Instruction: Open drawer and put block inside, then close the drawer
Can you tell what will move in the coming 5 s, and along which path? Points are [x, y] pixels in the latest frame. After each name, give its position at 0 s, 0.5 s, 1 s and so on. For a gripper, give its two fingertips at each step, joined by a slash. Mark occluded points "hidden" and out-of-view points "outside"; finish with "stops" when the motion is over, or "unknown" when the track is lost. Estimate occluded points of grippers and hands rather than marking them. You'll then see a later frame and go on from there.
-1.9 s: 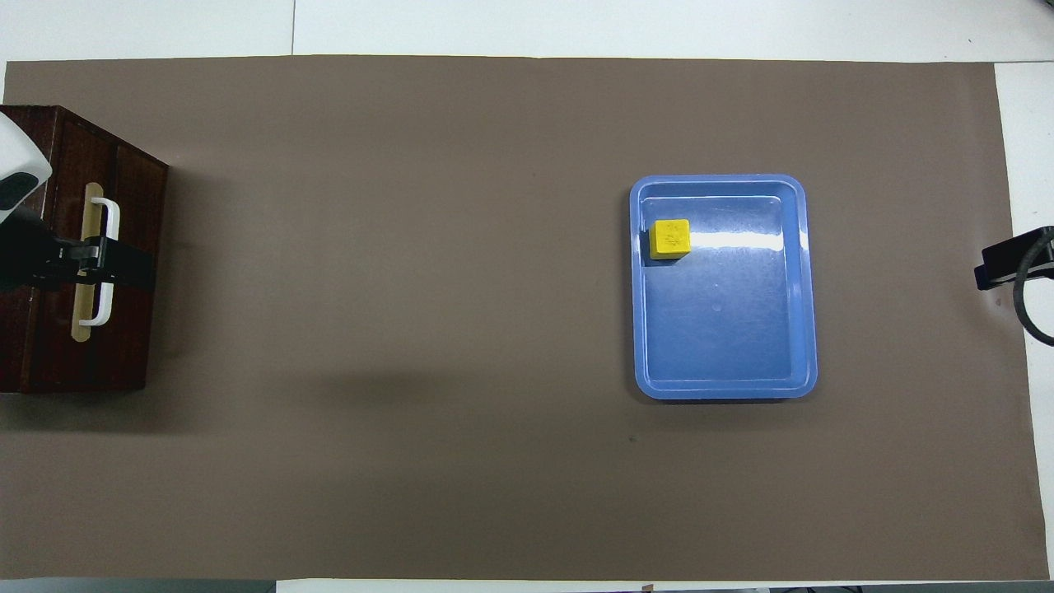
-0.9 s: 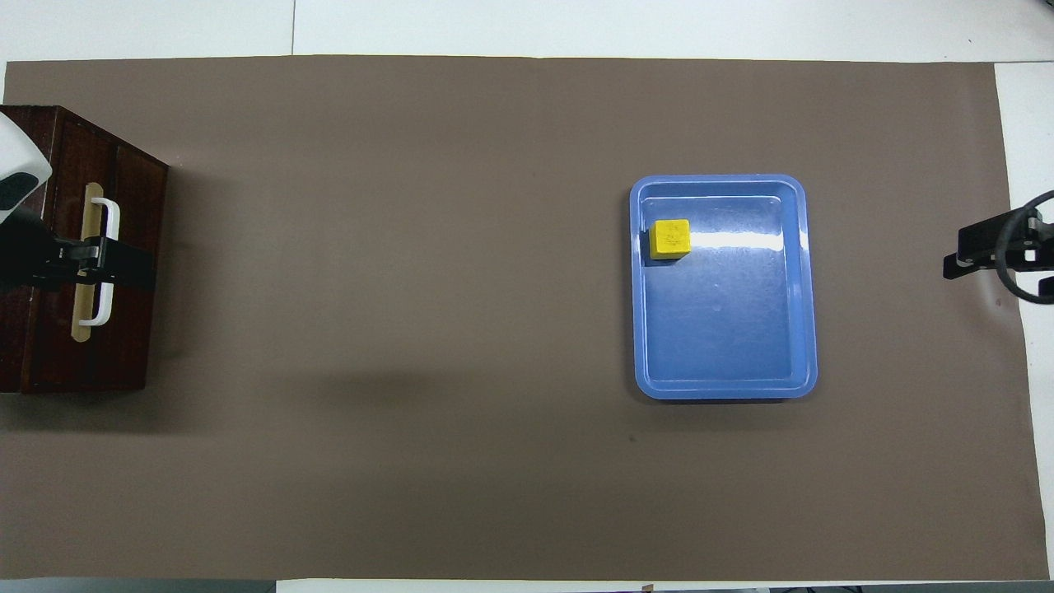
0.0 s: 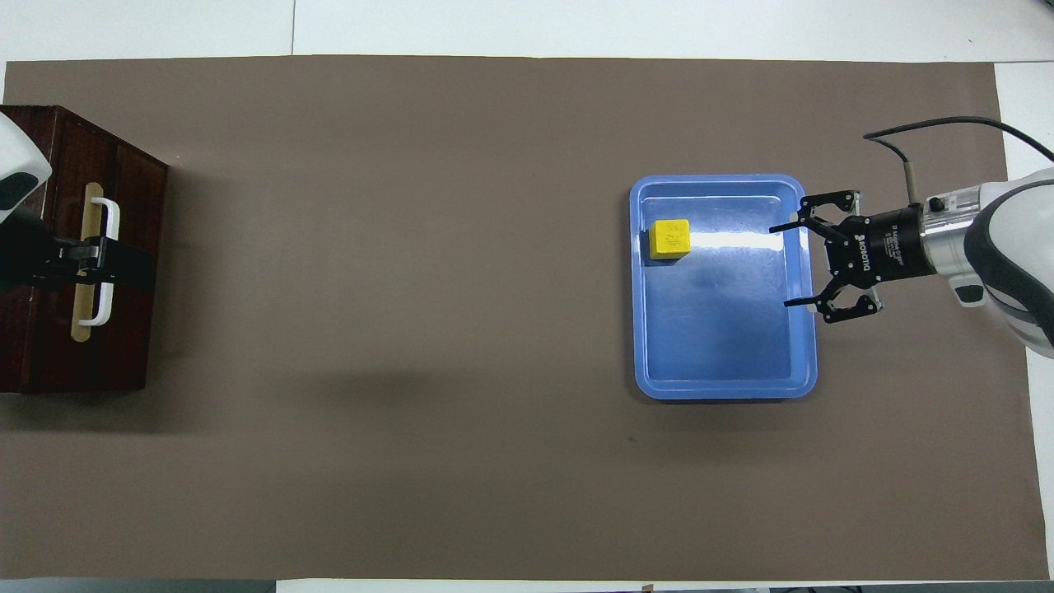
yellow block: [670, 239] [670, 239] [670, 239] [670, 239] [670, 239] [670, 239] [669, 236] [658, 228] [657, 217] [667, 202] [674, 194]
wooden drawer with white handle: [30, 257] [30, 257] [30, 257] [30, 257] [30, 257] [30, 257] [30, 257] [30, 257] [30, 257] [33, 257] [63, 255]
robot's left gripper: [142, 277]/[51, 278] [142, 277]/[51, 278] [142, 277]/[51, 278] [142, 277]/[51, 278] [142, 277]/[51, 278] [125, 264]/[29, 262] [135, 243]/[45, 228] [157, 238]/[77, 222] [159, 248]/[82, 233] [172, 259]/[97, 243] [221, 257]/[150, 238]
robot's right gripper: [787, 299]/[772, 232] [743, 292]/[735, 231] [710, 274]/[704, 215] [691, 268]/[686, 210] [689, 261]/[684, 203] [680, 260]/[674, 203] [679, 256]/[675, 204] [664, 243]/[663, 209] [665, 233]/[665, 199] [673, 216]/[673, 176] [689, 215]/[686, 166]

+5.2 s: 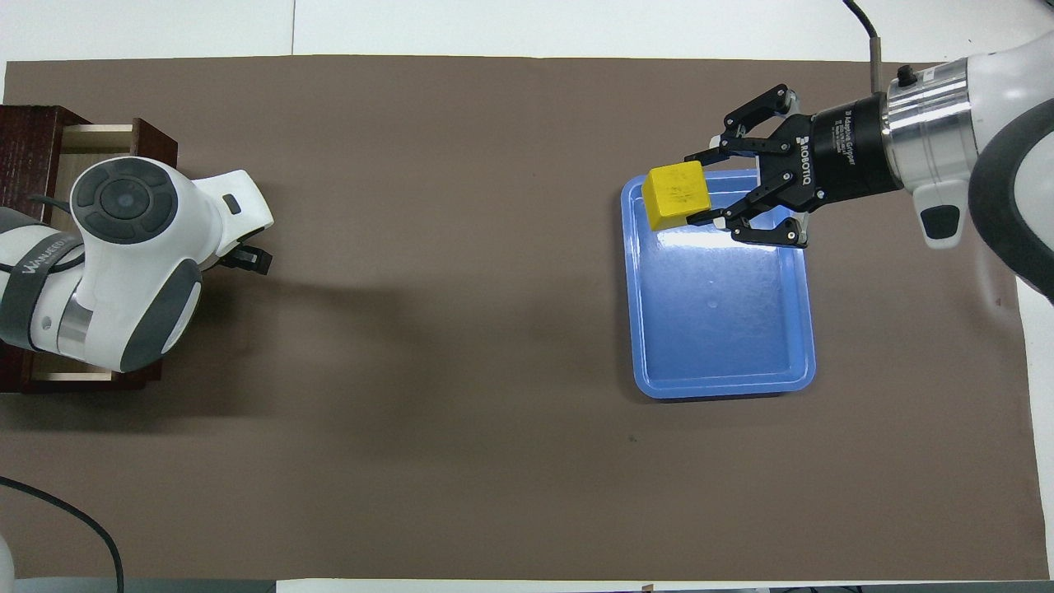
yellow block: [675, 194] [668, 199] [664, 203] [643, 205] [562, 219] [493, 241] [457, 264] stops
wooden drawer with white handle: [89, 254] [103, 254] [114, 254] [114, 254] hidden hidden [114, 254] stops
robot's left gripper: [243, 258]/[174, 238] [263, 260]/[195, 239] [273, 244]/[198, 227] [310, 214]/[228, 241] [378, 209]/[347, 291] [385, 200]/[391, 284] [422, 203]/[428, 280] [424, 218]/[429, 294] [434, 232]/[440, 308] [442, 231]/[448, 307] [447, 241]/[451, 285]
robot's right gripper: [690, 217]/[687, 166] [679, 225]/[675, 174] [679, 225]/[675, 174] [670, 228]/[666, 177] [545, 249]/[545, 198] [481, 273]/[484, 227] [469, 286]/[471, 240] stops

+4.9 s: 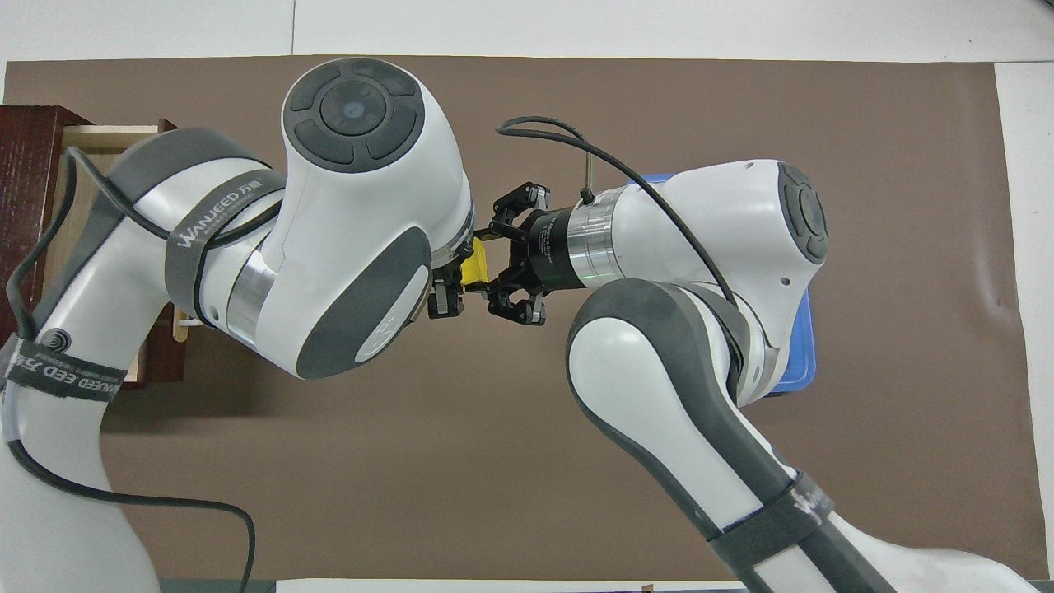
yellow block: [463, 264] [461, 262] [435, 253] [341, 227] [192, 212] [86, 213] [91, 224] [124, 242] [130, 247] [133, 247] hidden
robot's left gripper: [446, 241]/[450, 286] [447, 240]/[451, 284] [417, 227]/[418, 271] [261, 186]/[255, 228] [110, 177]/[95, 219] [63, 191]/[52, 232] [97, 211]/[92, 250] [114, 221]/[110, 259] [122, 216]/[116, 270] [141, 179]/[132, 254] [215, 227]/[199, 294]
robot's right gripper: [472, 284]/[474, 239] [473, 284]/[476, 236] [523, 268]/[531, 191] [751, 213]/[750, 125] [900, 248]/[854, 174] [1049, 275]/[954, 256] outside/[980, 331] outside/[971, 307] outside/[974, 305] outside/[967, 298] outside/[966, 297]

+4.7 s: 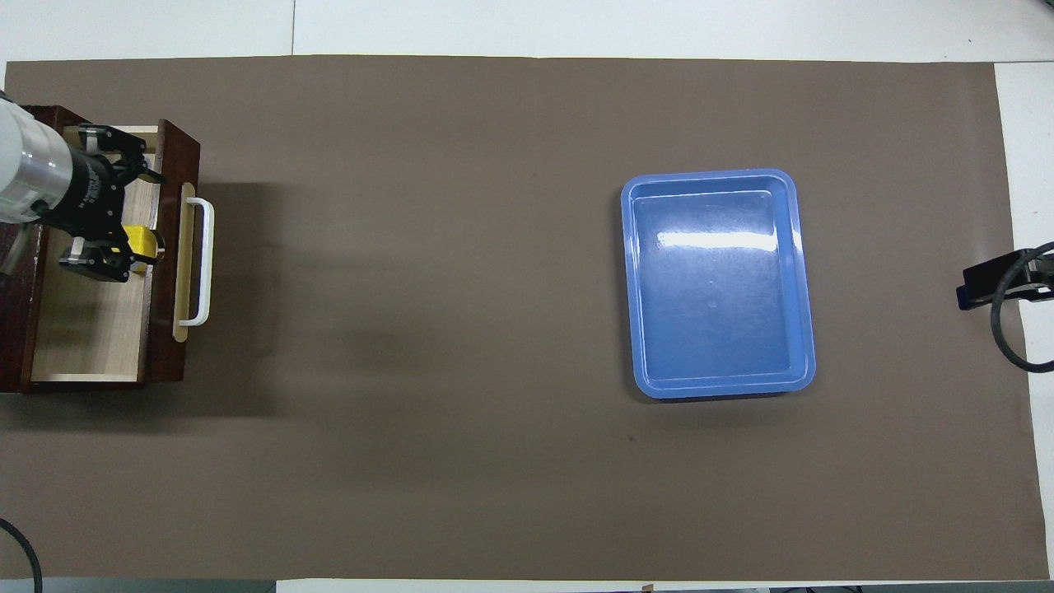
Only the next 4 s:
wooden drawer with white handle: [114, 254] [114, 254] [97, 255] [76, 256] [34, 257] stops
robot's left gripper: [195, 195]/[183, 268] [204, 231]/[187, 298] [180, 222]/[165, 289] [125, 215]/[108, 282] [77, 218]/[58, 285] [84, 214]/[62, 282] [126, 192]/[78, 260] [129, 213]/[52, 263] [110, 259]/[17, 273]

